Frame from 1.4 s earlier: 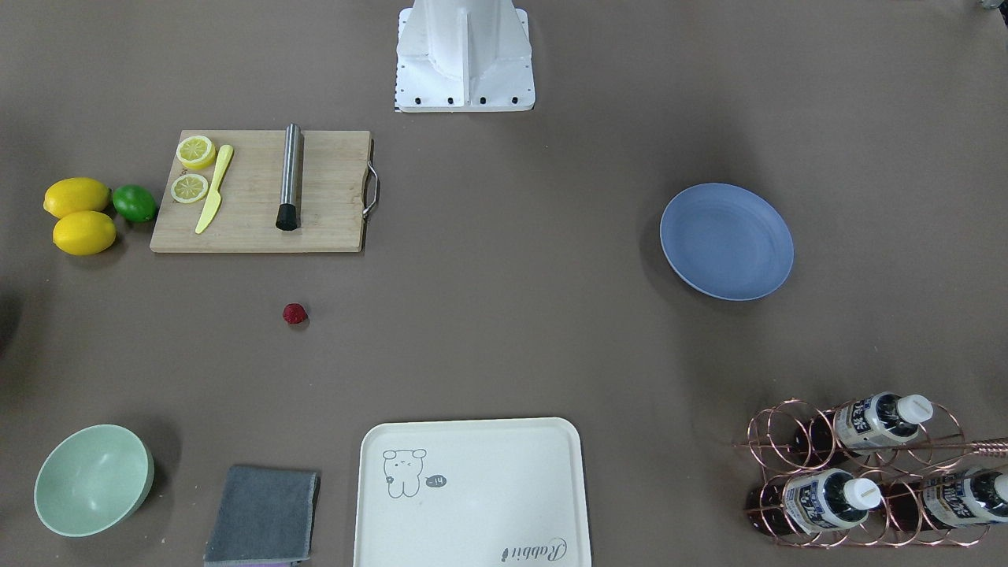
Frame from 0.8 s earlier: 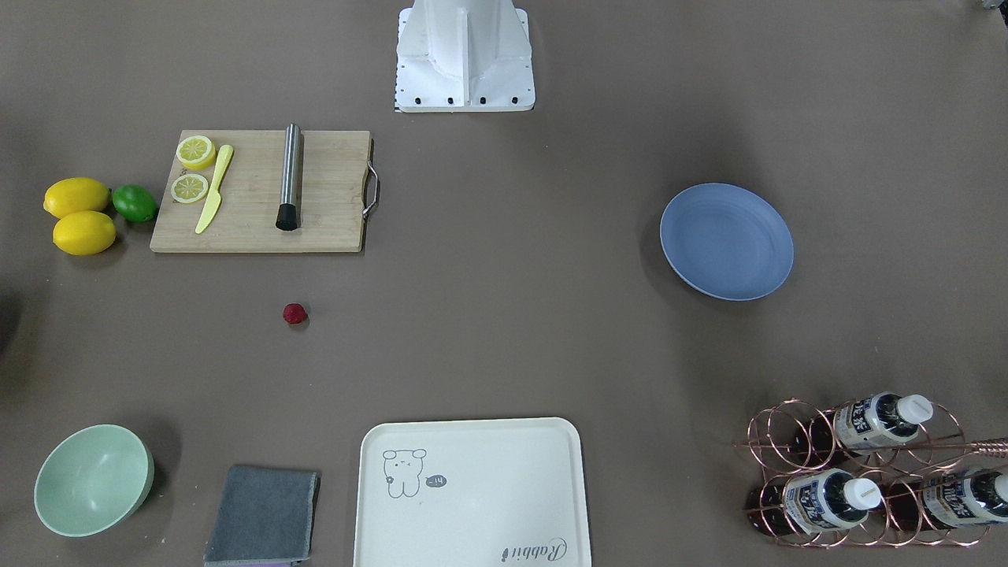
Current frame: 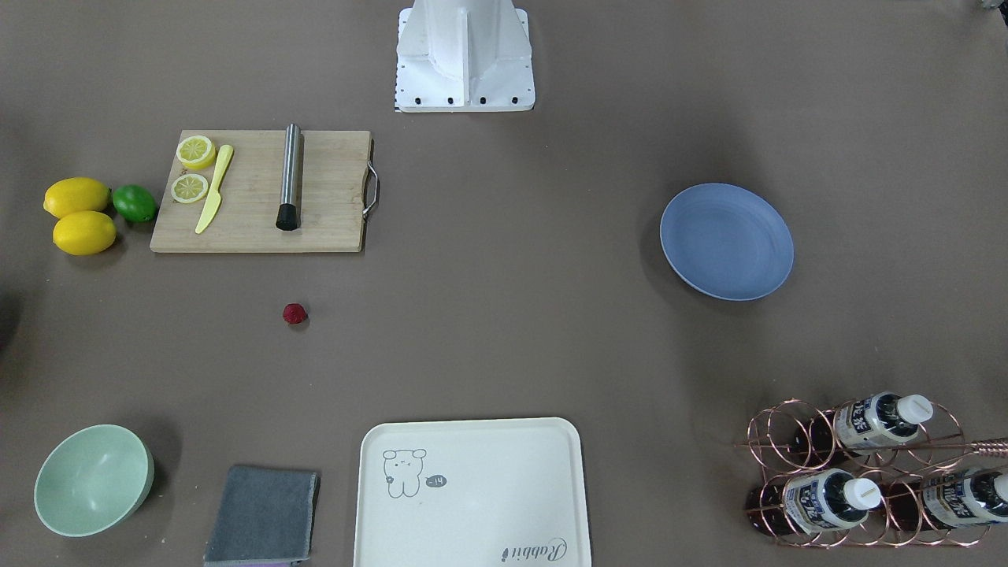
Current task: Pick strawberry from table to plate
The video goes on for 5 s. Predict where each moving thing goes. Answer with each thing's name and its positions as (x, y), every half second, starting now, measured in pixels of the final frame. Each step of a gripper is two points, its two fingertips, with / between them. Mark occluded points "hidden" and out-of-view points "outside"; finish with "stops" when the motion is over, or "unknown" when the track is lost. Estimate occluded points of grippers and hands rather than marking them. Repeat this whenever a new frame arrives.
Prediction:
blue plate: (726, 241) (726, 241) (726, 241) (726, 241) (726, 241) (726, 241) (726, 241) (726, 241) (726, 241) (703, 239) (656, 236)
robot's left gripper: outside outside outside outside outside/(998, 225) outside/(989, 229) outside/(970, 236) (925, 255)/(871, 235) (828, 256)/(783, 241) (805, 259)/(775, 248) (769, 243)/(767, 242)

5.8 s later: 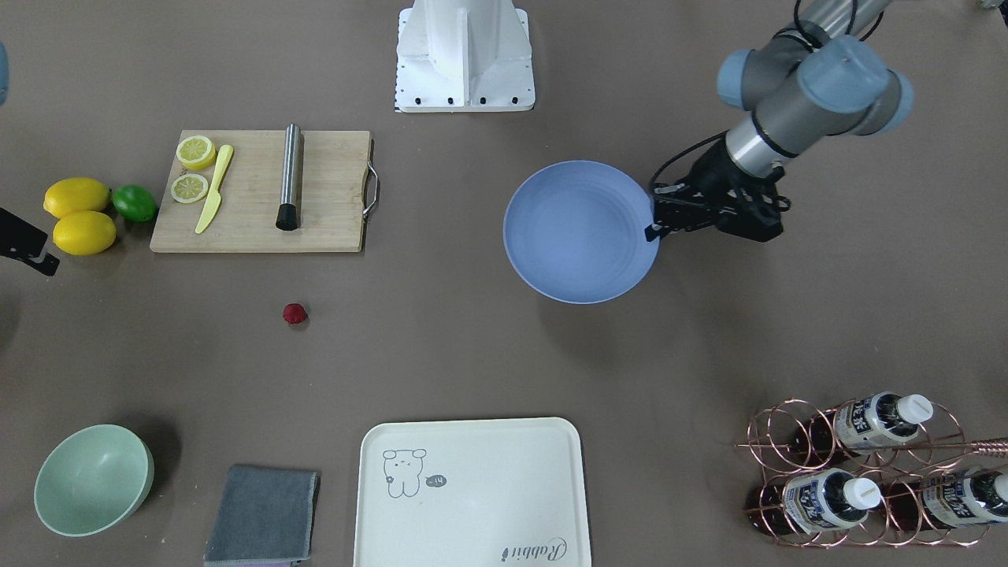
blue plate: (581, 232) (530, 229) (478, 226) (466, 228) stops
red strawberry: (295, 313) (295, 313) (295, 313) (295, 313) (295, 313) (293, 313) (292, 312) (331, 290) (370, 268) (420, 235) (456, 215)
robot's left gripper: (652, 237)/(650, 237) (541, 221)/(538, 220) (529, 223)/(527, 222) (538, 231)/(528, 230) (563, 235)/(517, 227) (579, 241)/(530, 232) (603, 258)/(552, 246) (647, 281)/(593, 266) (685, 298)/(628, 283) (759, 316)/(698, 298) (808, 318)/(748, 302)
robot's right gripper: (51, 268)/outside (147, 281)/(82, 278) (218, 287)/(157, 283) (274, 288)/(216, 283) (305, 304)/(249, 299) (306, 315)/(254, 310) (301, 316)/(273, 313) (303, 305)/(291, 304) (359, 273)/(348, 272) (436, 232)/(425, 231) (464, 212)/(454, 212)

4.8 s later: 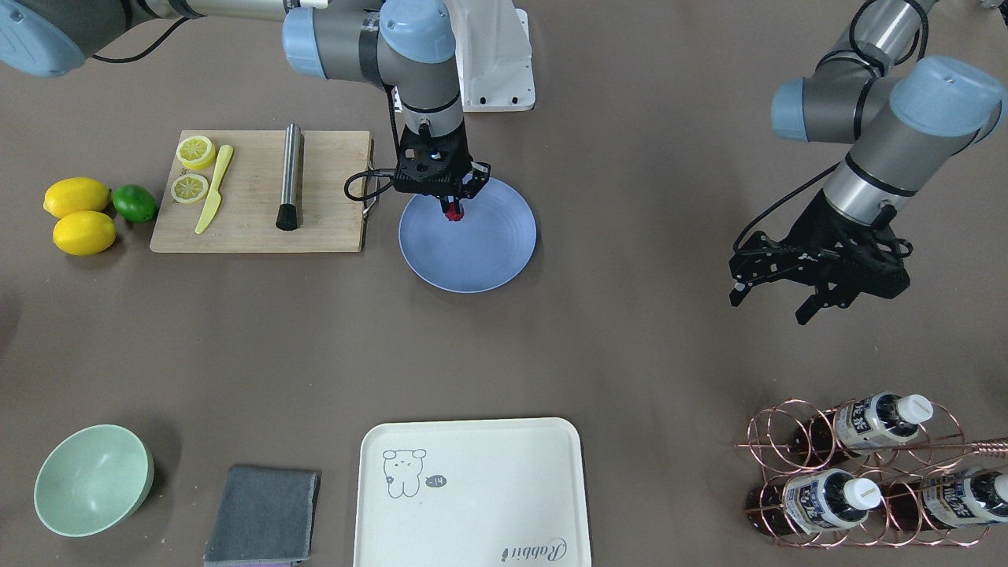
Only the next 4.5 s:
red strawberry: (454, 213) (459, 219) (465, 224) stops
robot's left gripper: (795, 320)/(734, 303) (819, 317)/(760, 302) (822, 320)/(763, 306) (824, 320)/(765, 306) (856, 319)/(795, 305) (994, 294)/(928, 273) outside/(1003, 237) outside outside outside
robot's right gripper: (457, 213)/(447, 212) (469, 218)/(459, 217) (468, 224)/(457, 223) (487, 222)/(447, 219) (467, 217)/(409, 212) (251, 234)/(179, 234) outside outside outside outside

